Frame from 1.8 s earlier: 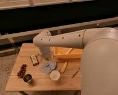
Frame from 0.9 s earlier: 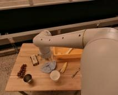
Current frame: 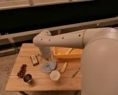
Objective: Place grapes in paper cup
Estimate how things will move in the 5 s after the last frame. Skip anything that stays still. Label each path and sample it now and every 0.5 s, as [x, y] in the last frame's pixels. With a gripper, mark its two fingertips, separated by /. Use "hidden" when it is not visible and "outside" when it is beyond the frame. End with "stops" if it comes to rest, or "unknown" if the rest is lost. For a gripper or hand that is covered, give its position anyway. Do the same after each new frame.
robot's right gripper: [41, 63]/[53, 61] [40, 62]/[51, 61] [26, 62]/[38, 59] [13, 66]/[26, 62] [13, 71]/[25, 67] [14, 75]/[25, 70] [13, 74]/[25, 70] [16, 72]/[27, 69] [16, 72]/[27, 69] [21, 71]/[24, 70] [23, 69]/[24, 69]

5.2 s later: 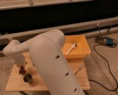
bunch of purple grapes: [22, 70] [24, 67] [28, 66] [33, 68] [38, 69] [44, 70] [49, 70] [54, 71] [56, 71] stops
white paper cup: [55, 76] [55, 76] [55, 76] [55, 76] [55, 76] [55, 76] [56, 76] [58, 77] [59, 77] stops
robot's right gripper: [22, 68]/[23, 68] [23, 63]/[24, 63] [28, 63]/[29, 63] [33, 64]/[34, 64] [39, 66]/[40, 66] [45, 66]/[46, 66] [51, 67]/[52, 67] [57, 68]/[58, 68] [62, 69]/[63, 69] [62, 69]/[63, 69] [55, 66]/[56, 66]

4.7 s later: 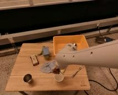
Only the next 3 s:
bunch of purple grapes: [56, 71] [55, 71] [54, 71] [56, 72] [58, 71] [58, 73] [58, 74]
white paper cup: [59, 77] [59, 76] [58, 75] [58, 75] [58, 75] [58, 76] [58, 76]
robot's right gripper: [59, 67]/[60, 68] [54, 66]/[55, 66] [55, 67]/[56, 67] [58, 68]/[59, 68] [57, 67]/[63, 68] [51, 67]/[66, 69] [50, 66]/[65, 68]

